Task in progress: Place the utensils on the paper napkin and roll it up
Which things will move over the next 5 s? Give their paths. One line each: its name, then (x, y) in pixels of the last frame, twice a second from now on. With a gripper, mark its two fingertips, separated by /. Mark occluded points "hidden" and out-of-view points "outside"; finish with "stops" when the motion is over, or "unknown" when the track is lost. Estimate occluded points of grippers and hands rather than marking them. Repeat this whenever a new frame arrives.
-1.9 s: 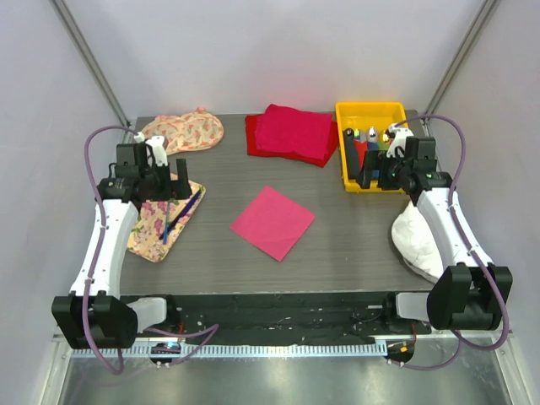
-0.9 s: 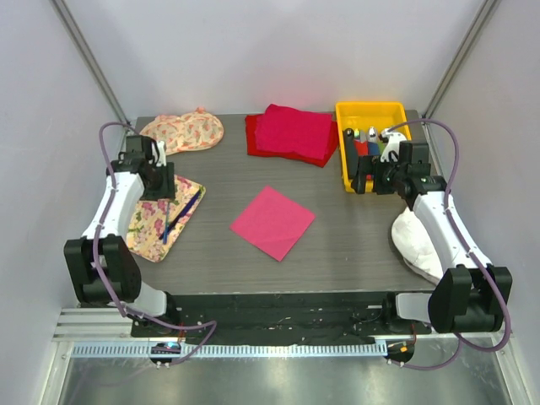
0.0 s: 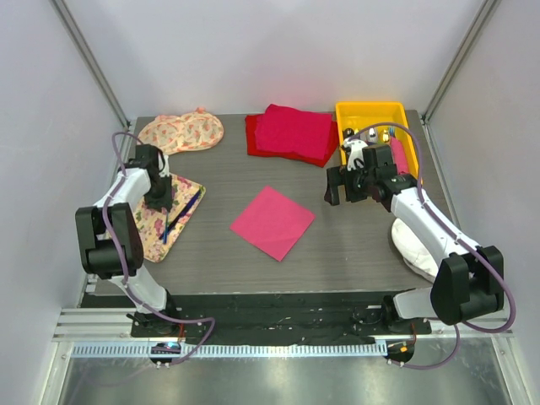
iridescent spoon: (167, 214) (167, 214) (168, 214) (175, 191) (236, 193) (266, 200) (270, 205) stops
robot's left gripper: (162, 211)/(169, 210) (164, 212)/(171, 211) (168, 208)/(168, 208) (176, 183)/(176, 183) (233, 180)/(234, 180) (268, 193)/(268, 193) (269, 200)/(270, 200) (268, 201)/(271, 200) (263, 196)/(277, 193) (203, 175)/(220, 174) (159, 202)/(171, 204)
robot's right gripper: (326, 198)/(351, 191) (326, 198)/(351, 192) (320, 199)/(345, 193) (298, 188)/(320, 182) (293, 181)/(316, 176) (310, 196)/(327, 192) (314, 200)/(323, 198) (312, 202)/(321, 200) (310, 203)/(319, 201) (300, 212)/(305, 211) (294, 224)/(298, 223)

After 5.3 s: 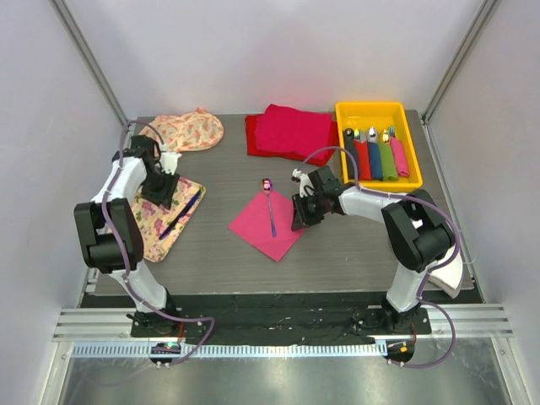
dark blue knife: (181, 213) (181, 213) (181, 213) (182, 208) (190, 187) (227, 188) (252, 201) (260, 206) (261, 207) stops
robot's left gripper: (161, 205)/(170, 208) (168, 210)/(177, 214) (174, 217)/(181, 220) (177, 219)/(178, 219) (185, 189)/(186, 189) (234, 194)/(234, 194) (259, 209)/(260, 209) (262, 210)/(263, 210) (263, 210)/(264, 210) (266, 212)/(267, 212) (260, 211)/(271, 209)
robot's right gripper: (292, 229)/(296, 228) (290, 231)/(294, 230) (287, 218)/(291, 216) (284, 216)/(294, 213) (283, 205)/(298, 201) (295, 203)/(298, 203) (299, 216)/(299, 216) (299, 218)/(299, 218) stops

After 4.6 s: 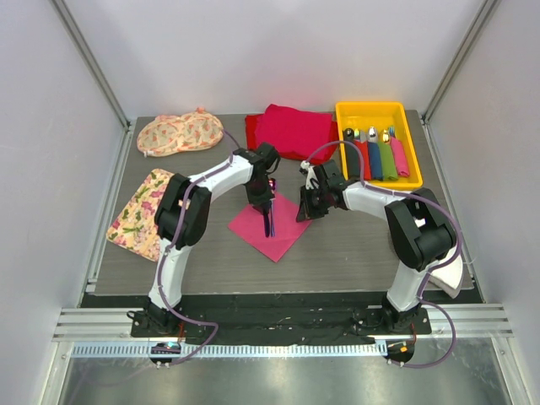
robot's left gripper: (265, 212)/(268, 212) (259, 209)/(271, 207) (245, 201)/(261, 208) (263, 248)/(264, 265) (277, 253)/(275, 269) (278, 254)/(277, 263) (278, 257)/(278, 258) (278, 232)/(278, 232) (274, 223)/(275, 227) (263, 215)/(268, 223) (267, 230)/(270, 231)
robot's right gripper: (298, 220)/(298, 220) (297, 220)/(297, 220) (295, 216)/(295, 216) (296, 226)/(296, 226) (295, 229)/(295, 229) (294, 230)/(294, 230) (296, 224)/(296, 224) (297, 220)/(297, 220) (291, 224)/(291, 224) (284, 235)/(284, 235) (286, 236)/(286, 236)

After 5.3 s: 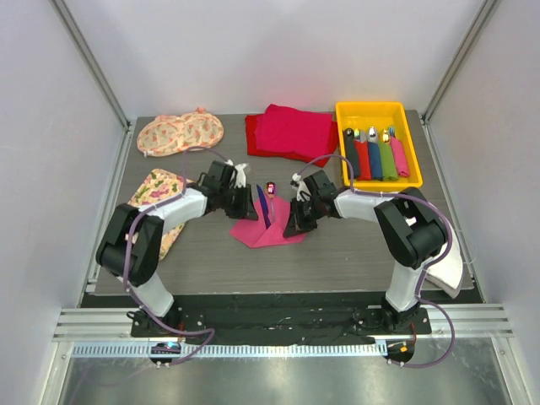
robot's left gripper: (255, 218)/(259, 218) (247, 205)/(250, 205) (251, 205)/(256, 204) (252, 206)/(257, 206) (252, 206)/(259, 205) (251, 206)/(260, 205) (249, 203)/(257, 202) (249, 197)/(253, 196) (249, 193)/(256, 192) stops

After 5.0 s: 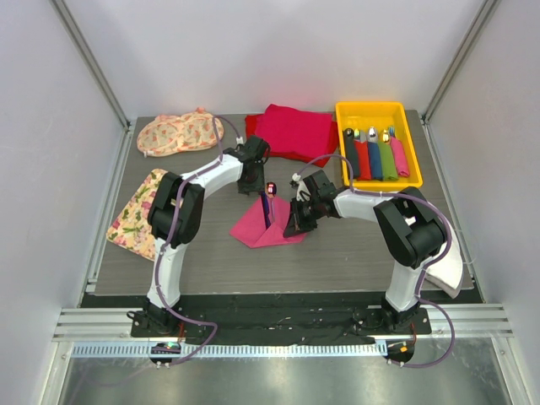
robot's left gripper: (249, 193)/(259, 192) (249, 193)/(262, 192) (244, 188)/(255, 187) (266, 229)/(269, 229) (268, 236)/(270, 236) (264, 236)/(265, 236) stops
robot's right gripper: (286, 235)/(286, 235) (285, 235)/(285, 235) (285, 235)/(285, 235) (285, 235)/(285, 235) (285, 235)/(285, 235) (286, 235)/(286, 235) (289, 227)/(308, 225) (297, 223)/(319, 222) (291, 223)/(304, 224) stops

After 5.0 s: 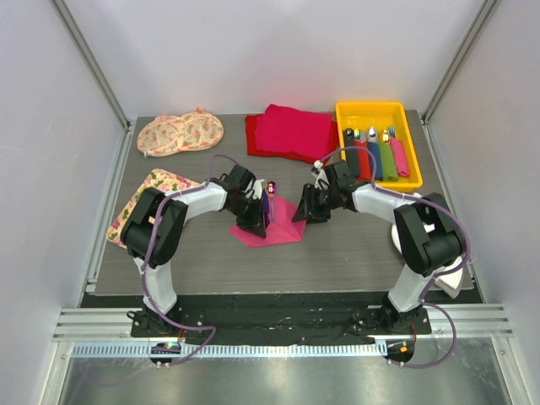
pink paper napkin: (270, 221) (268, 222) (265, 222) (262, 222) stops
robot's left gripper: (264, 235)/(265, 235) (264, 235)/(265, 235) (264, 235)/(265, 235) (264, 235)/(265, 235) (264, 235)/(265, 235) (260, 225)/(262, 225) (253, 235)/(255, 235) (254, 239)/(255, 239) (252, 237)/(255, 236) (255, 223)/(257, 222) (253, 229)/(254, 228)
robot's right gripper: (293, 220)/(301, 222) (295, 223)/(295, 223) (285, 223)/(285, 223) (275, 223)/(275, 223) (266, 224)/(266, 224) (269, 228)/(269, 228) (268, 227)/(269, 227) (264, 227)/(264, 227) (256, 221)/(263, 227) stops

